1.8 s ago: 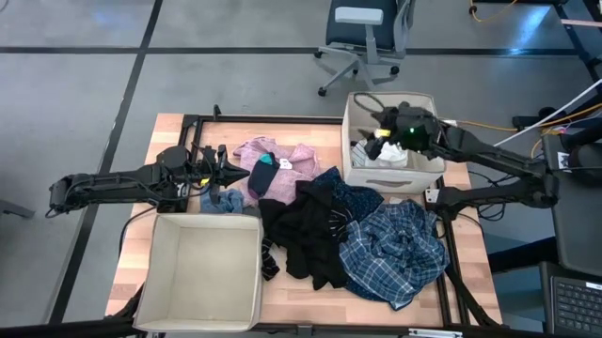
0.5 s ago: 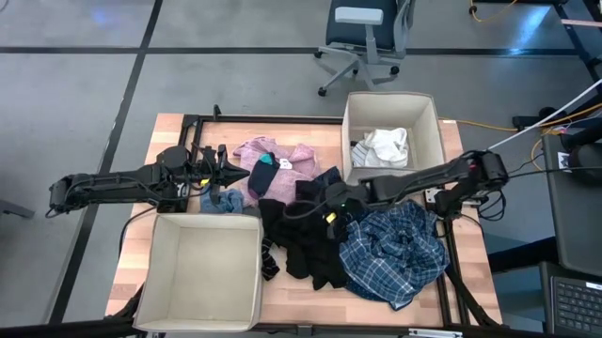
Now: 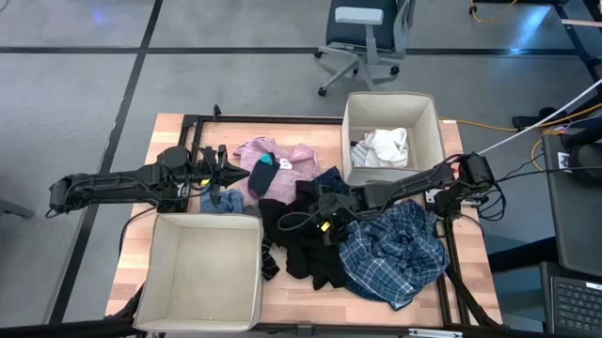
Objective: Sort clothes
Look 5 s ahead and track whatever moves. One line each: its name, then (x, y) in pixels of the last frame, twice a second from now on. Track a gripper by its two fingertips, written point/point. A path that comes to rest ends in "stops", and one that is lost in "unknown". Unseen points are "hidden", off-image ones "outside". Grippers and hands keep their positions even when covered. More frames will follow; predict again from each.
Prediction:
black garment: (305, 233) (305, 230) (309, 207) (320, 168) (347, 135) (388, 108) (428, 80) (446, 95) (404, 113) (390, 133) (385, 145)
robot's right gripper: (309, 223)/(309, 215) (312, 198)/(312, 197) (323, 157)/(323, 156) (347, 98)/(348, 97) (393, 43)/(395, 42) (465, 3)/(467, 2) outside (483, 13)/(485, 12) (430, 56)/(431, 55) (402, 99)/(403, 98) (384, 121)/(384, 121)

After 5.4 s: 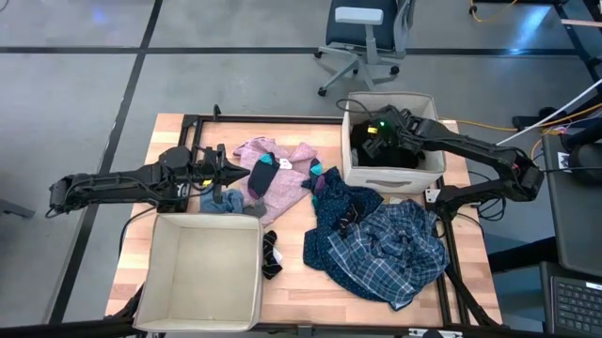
black striped sock: (349, 219) (349, 219) (349, 219) (349, 219) (349, 219) (349, 219) (353, 204) (364, 159) (367, 133) (361, 144) (360, 151)
robot's right gripper: (377, 130)/(379, 129) (378, 125)/(389, 115) (353, 167)/(359, 151) (350, 214)/(350, 197) (350, 222)/(348, 206) (347, 220)/(346, 218) (346, 202)/(346, 201) (369, 144)/(370, 143) (386, 116)/(387, 115) (379, 120)/(385, 114) (366, 134)/(379, 121)

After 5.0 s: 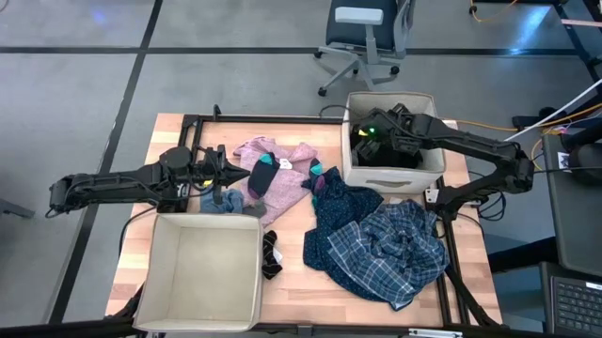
black striped sock: (270, 255) (270, 255) (270, 255) (270, 255) (271, 252) (274, 244) (285, 226) (330, 187) (374, 148) (407, 118) (398, 119)
robot's left gripper: (251, 174)/(251, 174) (251, 174)/(251, 174) (251, 174)/(251, 174) (251, 174)/(251, 174) (251, 174)/(251, 175) (251, 174)/(251, 174) (251, 175)/(251, 175) (251, 175)/(251, 175) (251, 173)/(251, 173) (251, 171)/(251, 171) (259, 162)/(259, 162)
robot's right gripper: (366, 134)/(379, 121) (328, 172)/(335, 155) (300, 229)/(300, 210) (278, 256)/(278, 239) (271, 257)/(271, 241) (273, 239)/(273, 238) (284, 229)/(284, 228) (324, 183)/(324, 183) (387, 124)/(387, 124) (407, 114)/(408, 114) (389, 122)/(401, 113)

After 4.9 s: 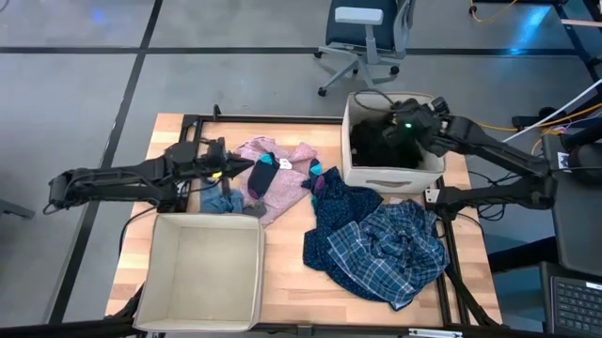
navy, teal and purple sock: (263, 175) (263, 175) (263, 175) (263, 175) (263, 176) (271, 174) (267, 180) (253, 196) (246, 220) (240, 244) (239, 246)
robot's left gripper: (255, 163)/(255, 163) (265, 161)/(265, 161) (274, 153)/(275, 155) (266, 153)/(273, 163) (270, 164)/(273, 170) (274, 165)/(274, 166) (275, 161)/(276, 162) (244, 189)/(244, 190) (237, 221)/(237, 221) (235, 251)/(235, 252) (240, 242)/(240, 243)
robot's right gripper: (399, 116)/(409, 109) (357, 173)/(365, 158) (346, 218)/(349, 202) (341, 219)/(346, 204) stops

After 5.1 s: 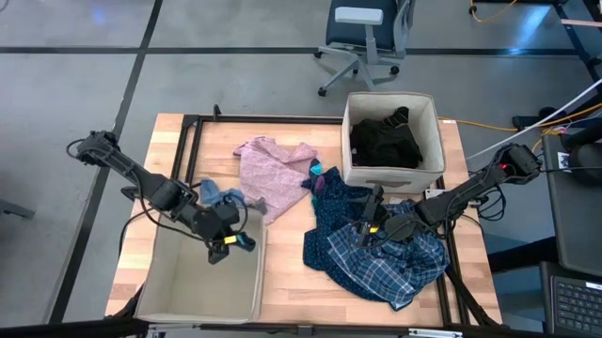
navy, teal and purple sock: (241, 243) (241, 243) (244, 251) (243, 266) stops
navy, teal and purple sock: (315, 176) (315, 176) (315, 176) (315, 176) (315, 176) (315, 176) (315, 176) (315, 176) (316, 177) (316, 180) (306, 185)
robot's left gripper: (241, 241)/(241, 242) (241, 241)/(241, 242) (239, 237)/(240, 246) (264, 182)/(264, 193) (304, 163)/(306, 172) (320, 165)/(323, 173) (320, 177)/(323, 184) (318, 175)/(322, 182) (320, 179)/(320, 180) (324, 183)/(324, 183) (308, 181)/(308, 181)

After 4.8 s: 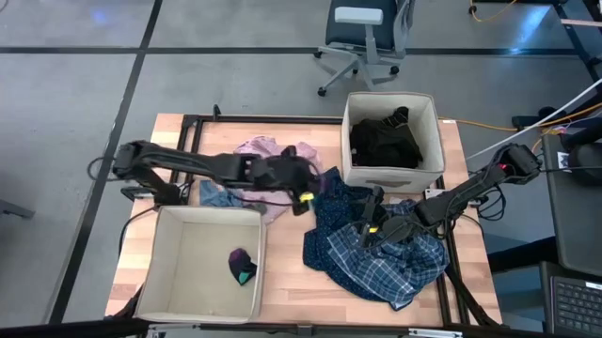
navy, teal and purple sock: (316, 182) (286, 195) (245, 220) (227, 238) (227, 238) (235, 243) (241, 248) stops
robot's left gripper: (320, 179)/(320, 180) (285, 189)/(285, 191) (241, 215)/(241, 217) (231, 234)/(232, 236) (230, 231)/(231, 233) (223, 238)/(226, 246) (239, 189)/(239, 199) (270, 140)/(275, 148) (275, 161)/(281, 168) (268, 177)/(273, 184) (265, 190)/(269, 197)

